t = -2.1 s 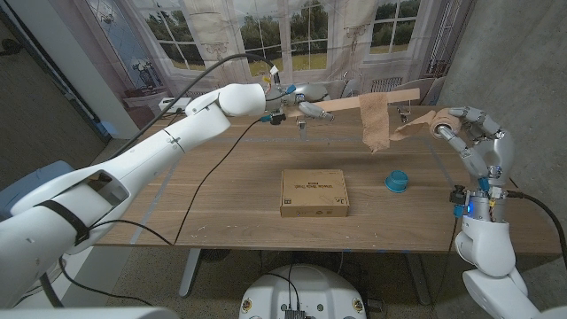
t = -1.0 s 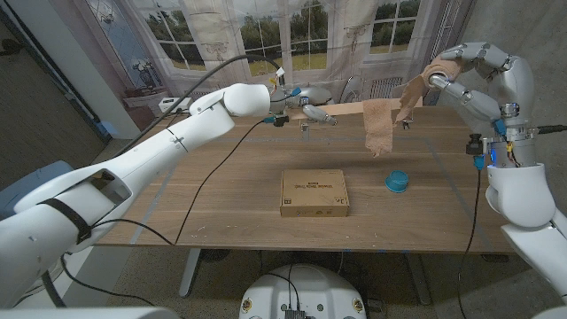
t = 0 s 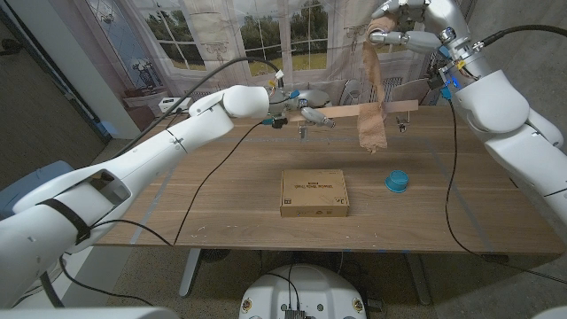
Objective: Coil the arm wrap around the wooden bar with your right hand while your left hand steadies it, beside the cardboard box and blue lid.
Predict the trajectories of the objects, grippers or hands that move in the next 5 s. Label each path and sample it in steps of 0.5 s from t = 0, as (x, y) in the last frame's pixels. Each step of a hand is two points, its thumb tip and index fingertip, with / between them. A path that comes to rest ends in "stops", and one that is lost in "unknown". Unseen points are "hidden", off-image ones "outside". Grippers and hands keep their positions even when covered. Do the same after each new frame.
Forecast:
wooden hanger bar with clips: (353, 113) (351, 112) (350, 112) (349, 110) (348, 107) (346, 106) (345, 104) (345, 102) (346, 100) (348, 100) (350, 101)
beige arm wrap: (374, 93) (370, 92) (367, 90) (367, 96) (367, 104) (366, 109) (365, 110) (365, 109) (367, 109) (370, 110) (372, 113)
left hand: (334, 125)/(327, 105) (333, 124)/(326, 105) (331, 123)/(324, 104) (330, 121)/(322, 102) (328, 120)/(321, 100) (326, 118)/(319, 99) (324, 117)/(317, 97) (324, 115)/(317, 95) (325, 113)/(318, 94) (327, 113)/(320, 94) (330, 114)/(322, 95)
right hand: (371, 37)/(373, 16) (365, 33)/(368, 16) (360, 29)/(362, 15) (364, 41)/(366, 30) (371, 54)/(372, 49) (375, 71)/(378, 69) (378, 87)/(381, 84) (383, 105)/(384, 101) (383, 113)/(384, 109) (387, 123)/(388, 118) (394, 133)/(392, 127)

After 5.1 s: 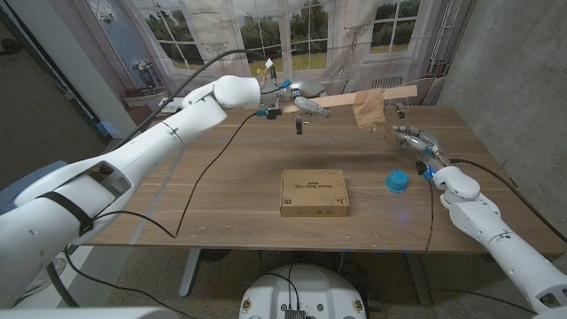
wooden hanger bar with clips: (351, 101) (353, 102) (356, 103) (356, 104) (356, 105) (355, 105) (354, 105) (352, 105) (352, 108) (352, 112) (353, 114)
beige arm wrap: (373, 113) (377, 117) (380, 119) (383, 122) (387, 125) (391, 128) (391, 125) (390, 120) (390, 115) (389, 109) (385, 105)
right hand: (396, 135)/(393, 128) (403, 145)/(405, 138) (404, 151)/(404, 142) (407, 158)/(406, 146) (414, 158)/(416, 146) (423, 153)/(431, 142) (422, 145)/(433, 132) (414, 131)/(426, 117) (407, 112)/(419, 97) (400, 90)/(411, 74) (391, 74)/(401, 57)

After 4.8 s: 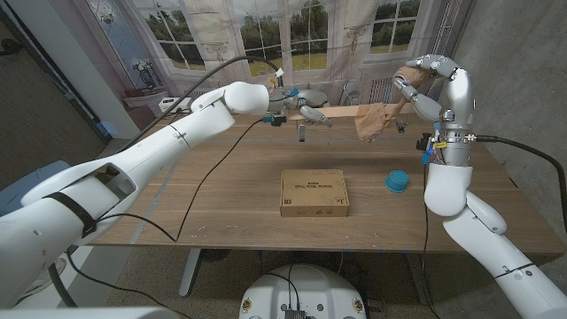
wooden hanger bar with clips: (353, 113) (353, 114) (350, 113) (350, 115) (351, 117) (353, 117) (353, 116) (353, 115) (352, 117) (350, 122) (343, 131)
beige arm wrap: (386, 107) (382, 102) (375, 99) (369, 104) (370, 109) (371, 112) (372, 114) (372, 117) (373, 122) (371, 130) (365, 138)
left hand: (331, 124)/(324, 105) (331, 126)/(324, 106) (329, 127)/(322, 107) (329, 129)/(322, 110) (330, 129)/(323, 110) (332, 128)/(325, 109) (333, 127)/(326, 108) (332, 127)/(325, 107) (331, 129)/(324, 109) (329, 135)/(322, 116) (324, 144)/(317, 126)
right hand: (395, 81)/(406, 64) (385, 64)/(393, 47) (370, 60)/(377, 44) (360, 71)/(369, 43) (357, 80)/(362, 56) (356, 84)/(360, 66) (355, 86)/(363, 67) (355, 85)/(370, 56) (356, 81)/(372, 57) (361, 77)/(376, 56) (362, 77)/(379, 54)

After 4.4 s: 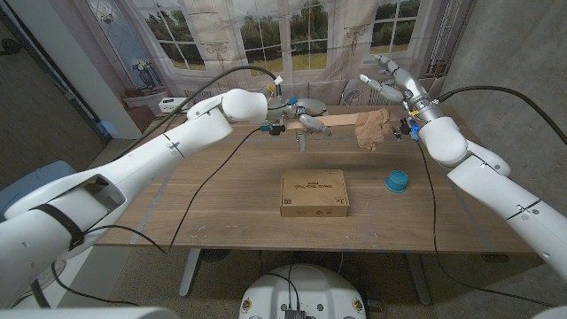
wooden hanger bar with clips: (351, 121) (344, 129) (338, 138) (330, 146) (323, 155) (318, 163) (314, 168) (312, 173) (311, 175) (306, 178) (303, 179)
beige arm wrap: (372, 128) (366, 136) (361, 144) (354, 152) (347, 161) (342, 169) (338, 174) (337, 178) (336, 180) (333, 180) (328, 182)
left hand: (330, 134)/(323, 114) (325, 142)/(318, 124) (320, 151)/(313, 135) (315, 159)/(308, 144) (308, 167)/(302, 152) (303, 173)/(297, 159) (300, 179)/(294, 164) (300, 184)/(293, 168) (301, 187)/(293, 170) (290, 189)/(285, 174) (281, 183)/(276, 175)

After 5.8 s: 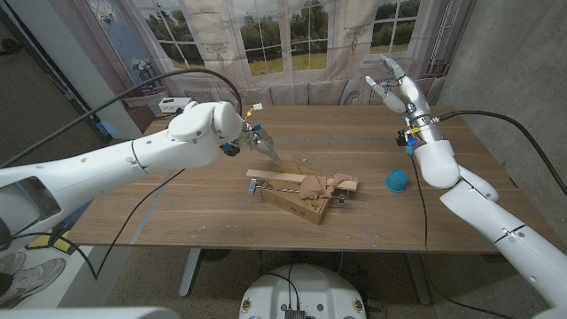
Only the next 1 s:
left hand: (280, 162)/(272, 145) (286, 142)/(276, 123) (291, 126)/(279, 105)

